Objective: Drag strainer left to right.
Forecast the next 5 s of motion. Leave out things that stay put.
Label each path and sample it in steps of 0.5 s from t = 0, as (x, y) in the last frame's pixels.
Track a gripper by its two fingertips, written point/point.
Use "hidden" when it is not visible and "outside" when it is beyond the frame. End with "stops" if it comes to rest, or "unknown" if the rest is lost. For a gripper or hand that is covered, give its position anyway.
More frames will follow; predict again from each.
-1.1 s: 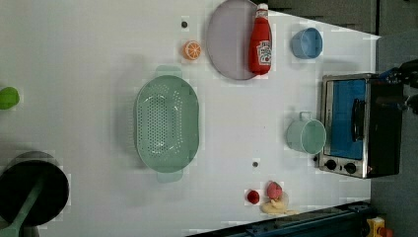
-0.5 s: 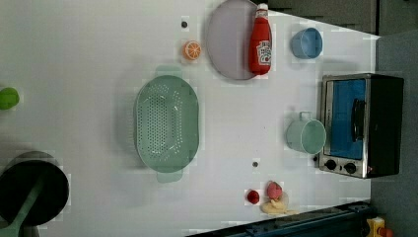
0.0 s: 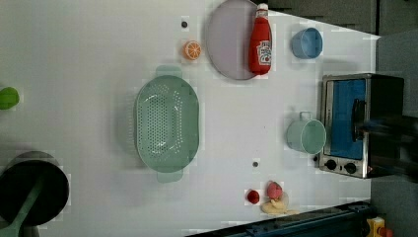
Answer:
green oval strainer: (167, 124) (167, 124) (167, 124) (167, 124) (167, 124) (176, 127) (190, 129) (203, 128) (228, 132) (254, 128) (272, 126)
black two-finger gripper: (357, 127)/(372, 163) (231, 139)/(251, 170) (174, 134)/(187, 169) (165, 117)/(172, 150) (175, 108)/(179, 139) (179, 111)/(183, 142) (191, 115)/(194, 145) (209, 112)/(210, 142) (232, 116)/(233, 144) (258, 112)/(259, 139) (275, 109)/(276, 136)

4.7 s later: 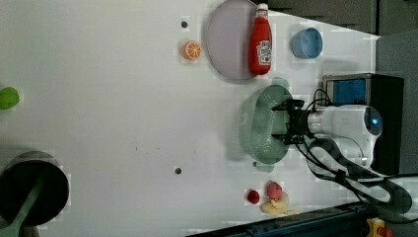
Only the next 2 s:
green oval strainer: (267, 124) (276, 126) (281, 128) stops
black two-finger gripper: (272, 109)/(272, 136) (277, 110)/(279, 136) (282, 117)/(287, 142) (319, 116)/(327, 146) (361, 104)/(368, 139)

